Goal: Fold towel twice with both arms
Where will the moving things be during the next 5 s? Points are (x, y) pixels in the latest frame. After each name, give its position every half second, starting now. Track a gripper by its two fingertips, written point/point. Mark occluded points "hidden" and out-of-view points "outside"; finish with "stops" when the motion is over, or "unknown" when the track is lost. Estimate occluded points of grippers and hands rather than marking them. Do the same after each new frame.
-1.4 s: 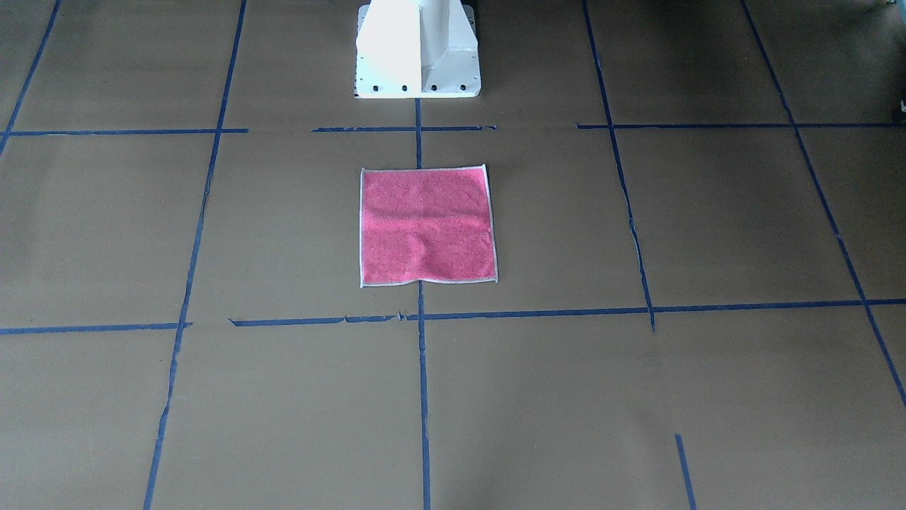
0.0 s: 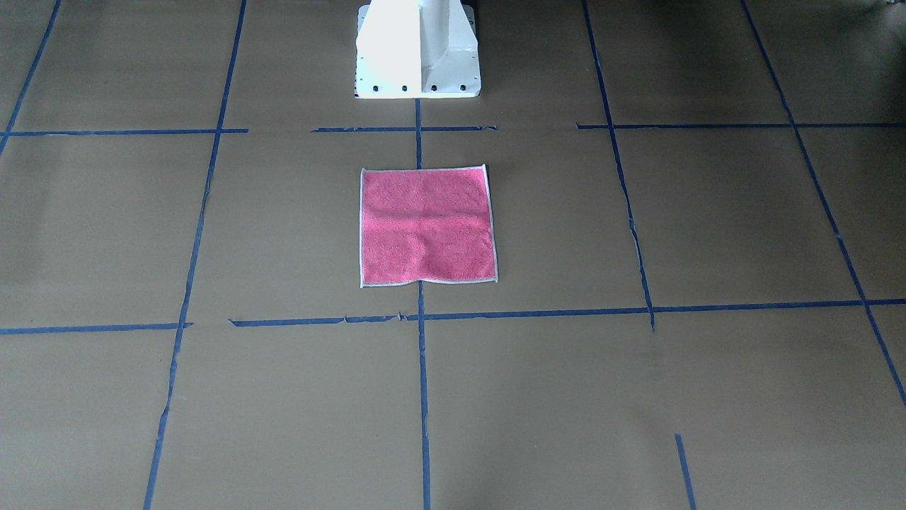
robot's left gripper: outside (859, 198)/(800, 178) (721, 189)/(668, 181) (575, 169)/(527, 166) (526, 153)/(482, 155) (500, 159)/(469, 165) (494, 167)/(470, 173) (492, 171)/(473, 176) (488, 169)/(473, 173) (482, 167)/(476, 169) (481, 168)/(478, 169)
robot's right gripper: outside outside (80, 196)/(24, 211) (235, 177)/(185, 188) (312, 167)/(269, 170) (355, 157)/(316, 155) (359, 155)/(319, 152) (360, 155)/(320, 152) (362, 155)/(322, 152) (363, 154)/(326, 152) (365, 155)/(332, 153)

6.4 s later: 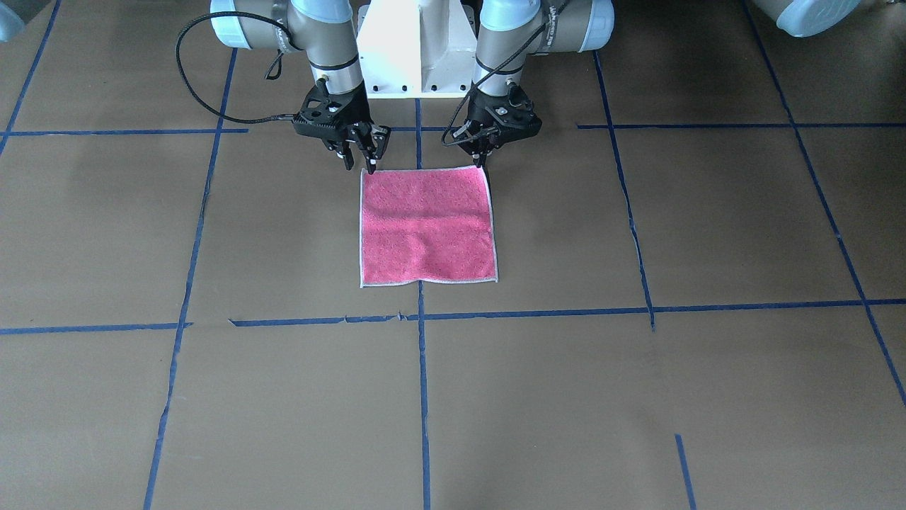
pink and grey towel: (428, 225) (428, 225) (428, 225) (428, 225) (428, 225) (428, 224) (428, 222) (426, 211) (422, 190) (420, 196) (420, 206)
robot's left gripper: (479, 167)/(478, 167) (479, 167)/(478, 167) (479, 167)/(478, 167) (479, 167)/(479, 167) (480, 167)/(479, 167) (480, 167)/(479, 167) (479, 167)/(479, 167) (475, 147)/(475, 147) (481, 124)/(480, 124) (483, 156)/(483, 156) (476, 192)/(476, 192)
robot's right gripper: (373, 171)/(353, 167) (373, 173)/(355, 169) (372, 174)/(357, 171) (370, 173)/(361, 171) (370, 175)/(360, 173) (370, 176)/(361, 174) (369, 173)/(369, 173) (365, 139)/(365, 139) (359, 129)/(358, 129) (356, 151)/(356, 151) (360, 177)/(360, 176)

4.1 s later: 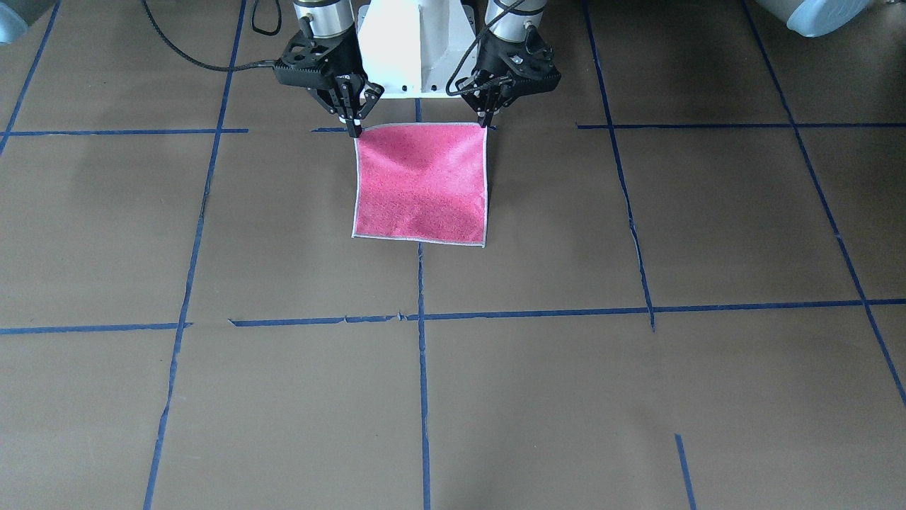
pink and grey towel: (420, 184) (420, 199) (420, 209) (420, 217) (420, 225) stops
robot's left gripper: (482, 128)/(482, 128) (481, 167)/(481, 167) (476, 198)/(475, 199) (482, 230)/(481, 231) (505, 249)/(472, 254) (529, 219)/(480, 219) (511, 202)/(468, 203) (501, 207)/(470, 210) (499, 207)/(470, 210) (494, 204)/(467, 207) (482, 207)/(477, 207)
robot's right gripper: (357, 134)/(357, 134) (357, 156)/(357, 156) (360, 185)/(360, 185) (350, 217)/(348, 217) (364, 241)/(329, 235) (340, 238)/(286, 236) (254, 228)/(196, 235) (182, 219)/(120, 232) (173, 218)/(111, 231) stops

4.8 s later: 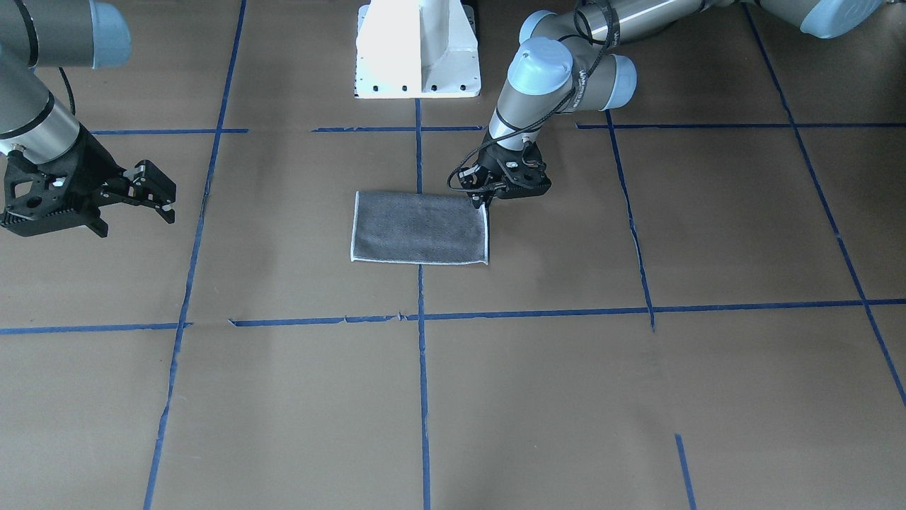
pink and grey towel: (420, 228) (413, 227) (405, 227) (397, 227) (389, 227) stops
robot's left gripper: (485, 206)/(474, 207) (477, 206)/(476, 206) (442, 203)/(441, 203) (393, 204)/(392, 204) (374, 197)/(373, 197) (372, 194)/(355, 195) (458, 192)/(406, 190) (627, 188)/(571, 177) (838, 185)/(777, 167) outside/(903, 149) outside
robot's right gripper: (172, 219)/(110, 232) (170, 220)/(108, 233) (166, 219)/(104, 231) (164, 219)/(102, 231) (160, 218)/(99, 229) (160, 218)/(99, 229) (145, 220)/(82, 230) (41, 213)/outside outside outside outside

